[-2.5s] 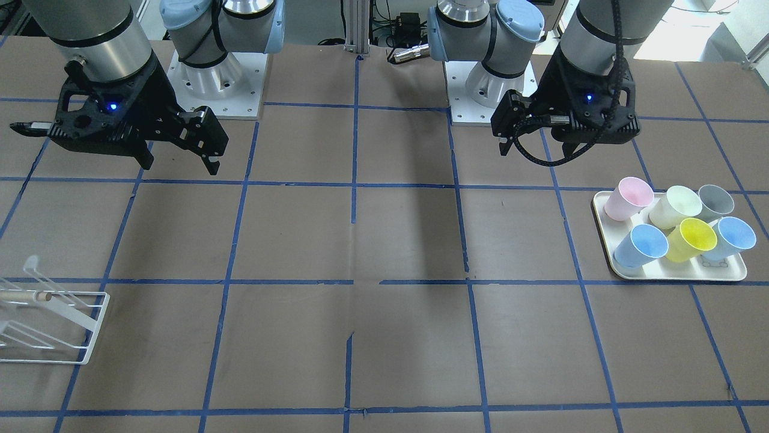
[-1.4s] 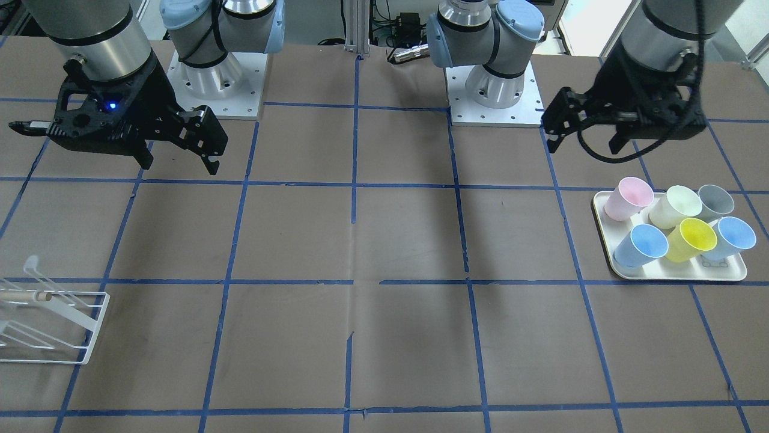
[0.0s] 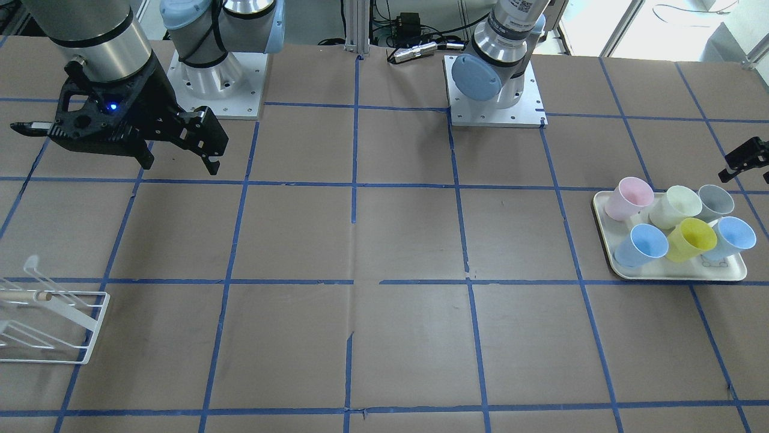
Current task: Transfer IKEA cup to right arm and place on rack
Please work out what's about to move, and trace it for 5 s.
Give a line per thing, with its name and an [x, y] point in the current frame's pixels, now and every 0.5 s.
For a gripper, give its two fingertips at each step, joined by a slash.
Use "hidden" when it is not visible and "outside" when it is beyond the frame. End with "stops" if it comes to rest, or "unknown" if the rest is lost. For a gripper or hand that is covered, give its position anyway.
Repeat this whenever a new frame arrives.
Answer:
grey plastic cup: [713, 203] [713, 203] [713, 203] [713, 203] [712, 202] [712, 199] [726, 188] [748, 169] [705, 176] [639, 189] [521, 196]
robot's left gripper: [763, 179]/[722, 178] [755, 196]/[718, 191] [749, 205]/[713, 200] [736, 206]/[708, 202] [723, 205]/[712, 203] [725, 203]/[724, 203] [743, 196]/[742, 195] outside [760, 167]/[759, 166] [653, 203]/[652, 202] [529, 212]/[529, 210]
robot's right gripper: [212, 167]/[152, 163] [212, 167]/[152, 163] [211, 168]/[151, 163] [211, 168]/[151, 163] [211, 168]/[150, 164] [210, 168]/[150, 163] [211, 166]/[151, 162] [190, 149]/[132, 142] [162, 143]/[118, 137] [173, 122]/[147, 116] [208, 108]/[196, 103]

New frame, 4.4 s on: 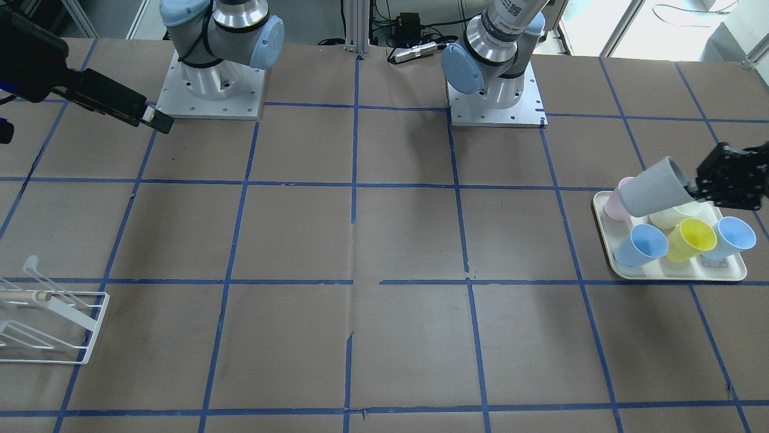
grey plastic cup: [655, 188] [537, 196] [447, 169] [361, 137] [306, 109] [298, 86] [295, 77] [293, 71] [292, 67] [293, 65] [284, 70]
robot's left gripper: [671, 199]/[671, 198] [546, 212]/[546, 211] [418, 198]/[418, 197] [333, 162]/[333, 160] [315, 134]/[315, 133] [307, 113]/[307, 111] [300, 98]/[300, 96] [300, 94]/[300, 92] [301, 93]/[301, 91] [301, 93]/[301, 83] [314, 110]/[315, 67]
robot's right gripper: [169, 124]/[141, 119] [205, 110]/[191, 105] [231, 102]/[226, 98] [244, 108]/[245, 118] [238, 98]/[247, 114] [257, 95]/[262, 112] [272, 91]/[271, 107] [281, 73]/[276, 92] [282, 70]/[275, 87] stops

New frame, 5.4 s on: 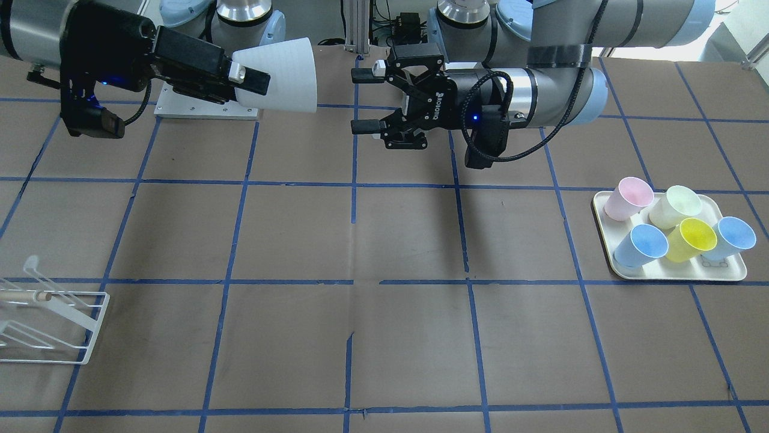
grey plastic cup: [276, 75] [219, 118] [162, 162] [109, 201] [71, 222] [33, 243] [26, 255] [30, 262] [41, 270] stops
robot's left gripper: [350, 124]/[351, 78] [394, 136]/[390, 95] [427, 166]/[406, 136] [488, 197]/[450, 181] [533, 189]/[480, 181] [551, 161]/[493, 155] [546, 158]/[488, 152] [552, 159]/[493, 153] [564, 156]/[506, 152] [569, 148]/[512, 143] [568, 146]/[511, 141]
robot's right gripper: [266, 83]/[264, 96] [238, 123]/[228, 132] [188, 172]/[163, 175] [105, 210]/[68, 202] [23, 243]/outside [8, 254]/outside [18, 259]/outside [26, 270]/outside [29, 278]/outside [20, 272]/outside [8, 217]/outside

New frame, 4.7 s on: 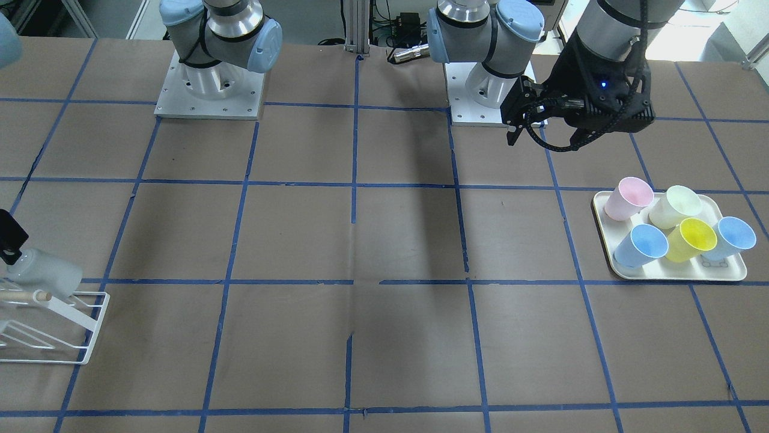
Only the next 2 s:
robot's right gripper: [12, 256]/outside [15, 182]/outside [45, 144]/outside [141, 150]/[73, 147] [198, 168]/[132, 166]

